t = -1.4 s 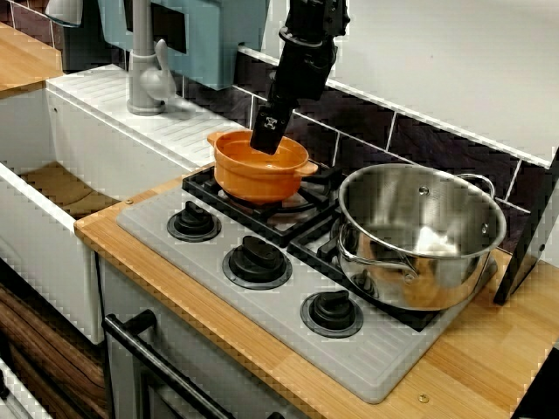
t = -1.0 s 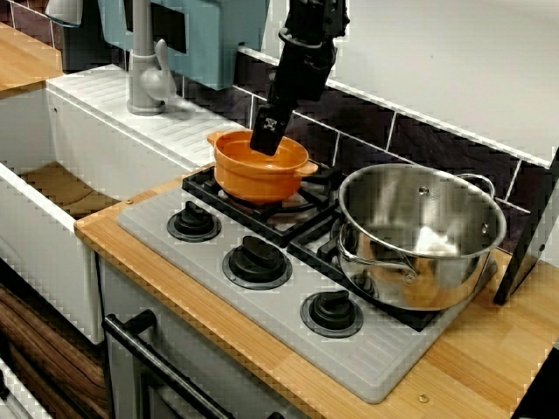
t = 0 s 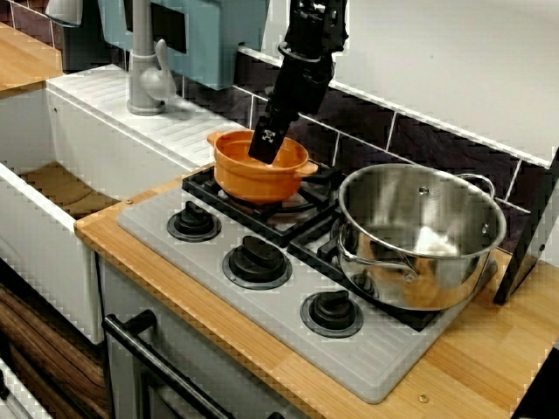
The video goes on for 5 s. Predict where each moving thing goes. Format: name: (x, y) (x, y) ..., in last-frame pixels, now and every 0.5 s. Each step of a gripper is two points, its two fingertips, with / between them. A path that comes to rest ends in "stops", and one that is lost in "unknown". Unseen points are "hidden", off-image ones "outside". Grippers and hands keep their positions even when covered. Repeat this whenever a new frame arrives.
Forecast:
orange pot: (261, 167) (258, 149) (256, 131) (254, 117) (250, 96) (251, 120) (256, 137) (260, 157) stops
black robot gripper: (259, 161)/(277, 138) (260, 140)/(273, 123) (260, 119)/(268, 108) (261, 102)/(266, 96) (258, 80)/(262, 75) (258, 102)/(263, 96) (262, 118)/(267, 111) (262, 141)/(268, 132) (256, 136)/(269, 123) (243, 115)/(262, 101) (231, 114)/(260, 101)

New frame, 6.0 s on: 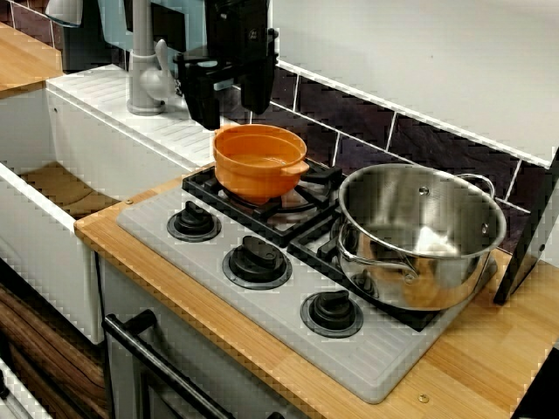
orange pot: (260, 161) (260, 161) (260, 161) (260, 161) (264, 154) (267, 146) (293, 121) (305, 114) (317, 102) (330, 90) (322, 96)
black robot gripper: (211, 127)/(258, 112) (207, 133)/(258, 120) (203, 152)/(253, 141) (205, 161)/(243, 153) (219, 164)/(230, 160) (224, 152)/(234, 147) (250, 141)/(260, 136) (259, 137)/(269, 132) (265, 130)/(275, 125) (273, 127)/(283, 121) (268, 130)/(278, 124)

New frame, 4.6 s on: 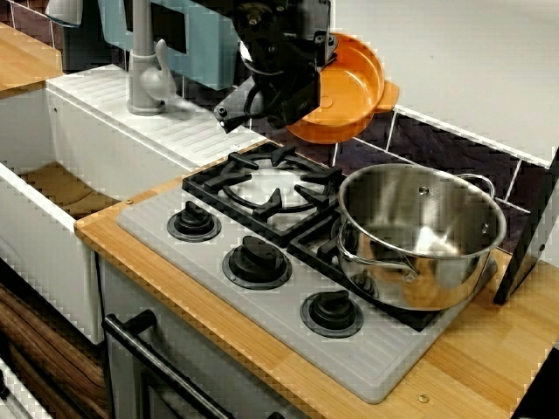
orange pot: (333, 88) (319, 98) (305, 108) (292, 118) (278, 129) (267, 148) (263, 154) stops
black robot gripper: (275, 127)/(285, 121) (266, 131)/(276, 125) (258, 134)/(268, 128) (248, 137)/(259, 132) (237, 143)/(247, 139) (226, 159)/(235, 154) (218, 166)/(236, 159) (208, 170)/(246, 157) (216, 137)/(258, 122) (242, 127)/(280, 106) (266, 137)/(301, 113)

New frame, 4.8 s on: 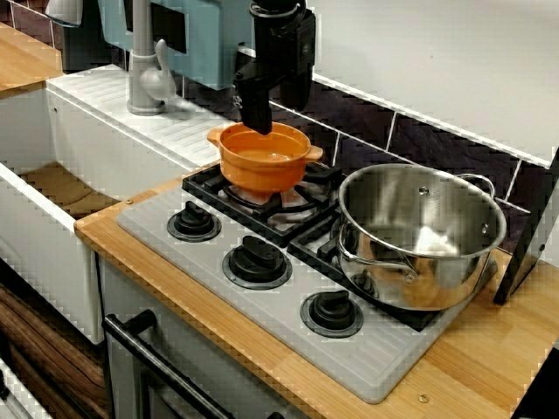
orange pot: (265, 156) (265, 156) (265, 156) (265, 156) (261, 159) (260, 165) (262, 155) (267, 141) (278, 129) (290, 124) (302, 122)
black robot gripper: (262, 133)/(298, 108) (272, 143)/(306, 120) (277, 150)/(310, 128) (283, 157)/(314, 136) (287, 159)/(307, 148) (288, 158)/(299, 151) (294, 144)/(303, 137) (302, 129)/(311, 122) (315, 117)/(325, 110) (330, 112)/(339, 105) (345, 110)/(355, 104)

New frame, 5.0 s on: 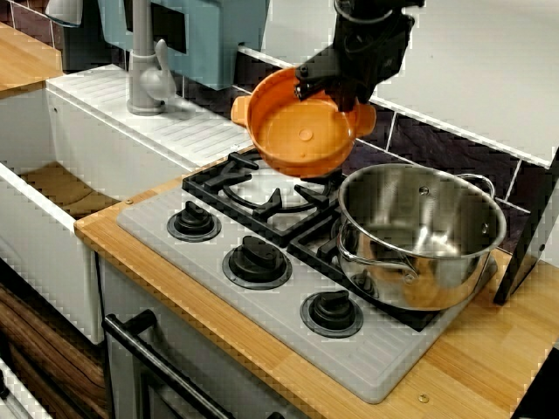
orange pot: (302, 122) (305, 107) (306, 98) (299, 90) (289, 87) (275, 102) (262, 119) (259, 133) (264, 146) (267, 157) (268, 160)
black robot gripper: (345, 110)/(355, 104) (348, 95)/(357, 89) (349, 86)/(359, 80) (341, 76)/(351, 70) (328, 74)/(338, 68) (312, 92)/(322, 86) (298, 110)/(307, 104) (291, 121)/(304, 113) (290, 127)/(308, 118) (286, 134)/(313, 121) (274, 135)/(312, 119)

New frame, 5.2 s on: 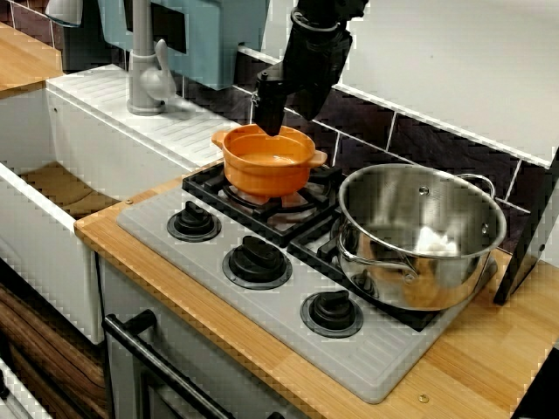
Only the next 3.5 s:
orange pot: (268, 160) (268, 160) (268, 160) (268, 160) (268, 160) (270, 159) (277, 156) (274, 143)
black robot gripper: (270, 134)/(308, 119) (254, 140)/(294, 124) (238, 146)/(279, 129) (222, 152)/(264, 134) (220, 157)/(260, 136) (223, 161)/(259, 141) (230, 170)/(254, 154) (238, 160)/(250, 150)

